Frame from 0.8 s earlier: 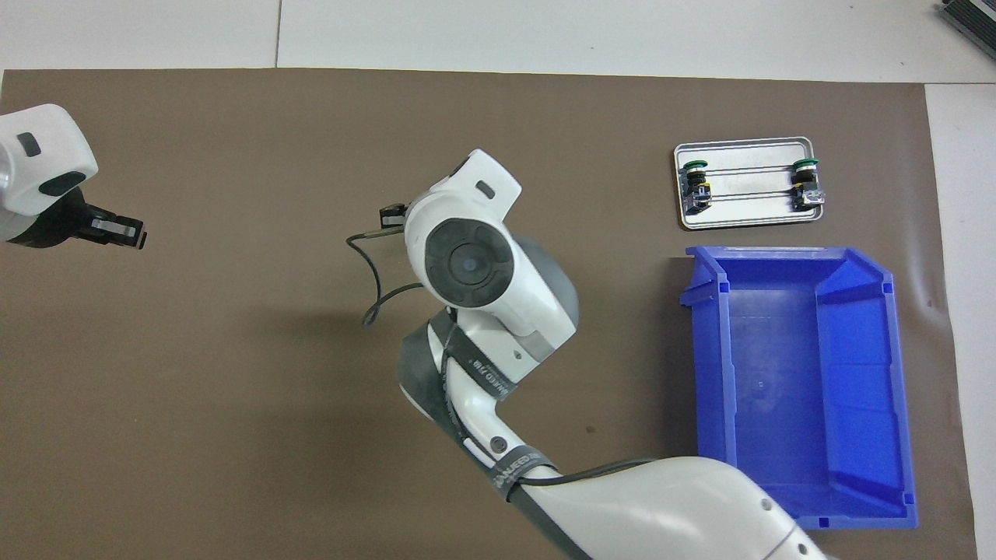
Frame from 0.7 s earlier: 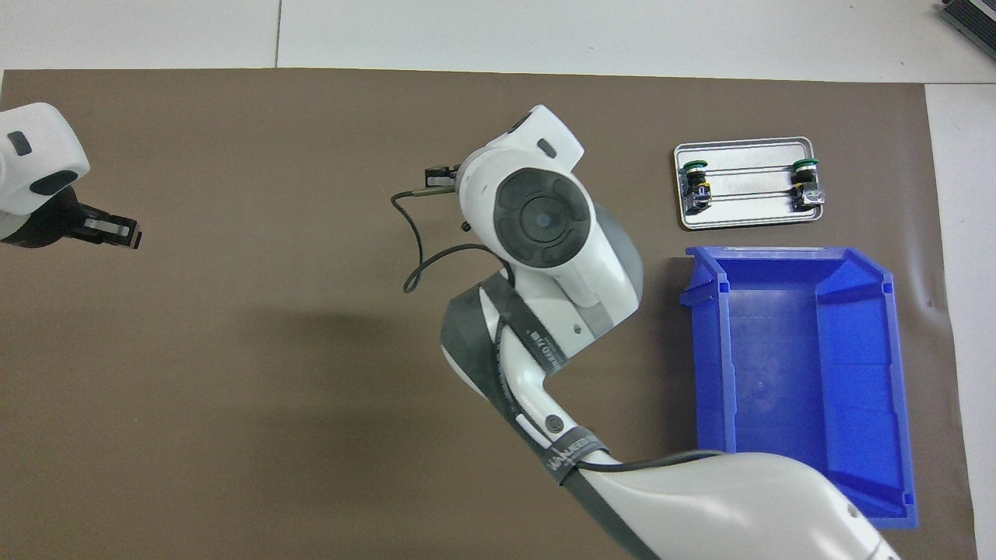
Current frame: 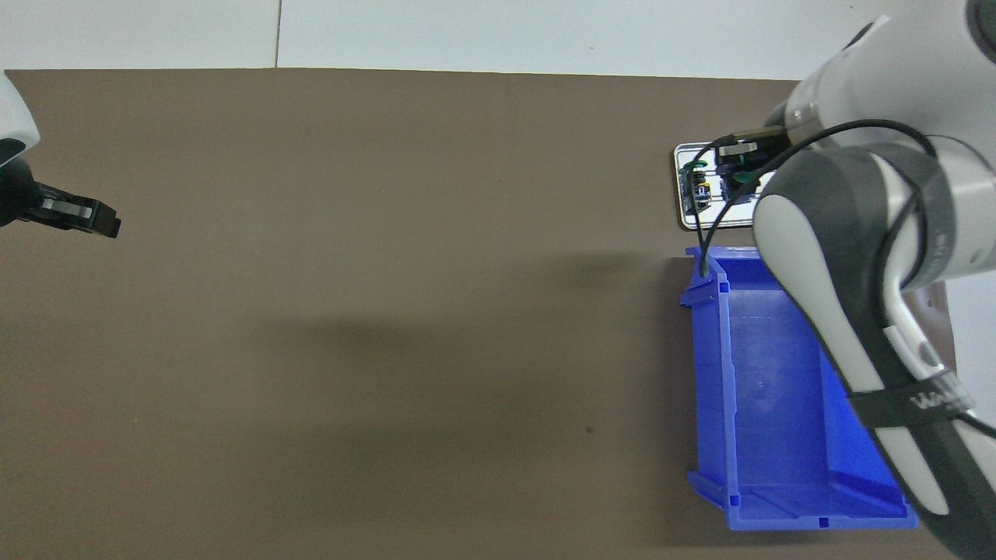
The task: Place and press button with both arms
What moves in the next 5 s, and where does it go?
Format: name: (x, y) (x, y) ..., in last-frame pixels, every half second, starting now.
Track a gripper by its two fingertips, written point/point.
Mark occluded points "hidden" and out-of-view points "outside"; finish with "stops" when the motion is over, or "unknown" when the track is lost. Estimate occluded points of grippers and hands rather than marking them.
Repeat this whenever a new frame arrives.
green push button: hidden (788, 266) (782, 316) (778, 302) (761, 310) (758, 318) (757, 327) stops
robot's left gripper: (110, 226)/(72, 218) (122, 223)/(42, 206) (124, 215)/(43, 198) (130, 221)/(51, 205) stops
robot's right gripper: (761, 168)/(730, 170) (795, 265)/(769, 265) (795, 314)/(771, 313) (794, 288)/(769, 288) (772, 304)/(749, 304) (771, 312)/(748, 312) (791, 314)/(738, 314) (818, 286)/(759, 283) (883, 249)/(810, 243) (963, 260)/(875, 252) (960, 264)/(871, 257)

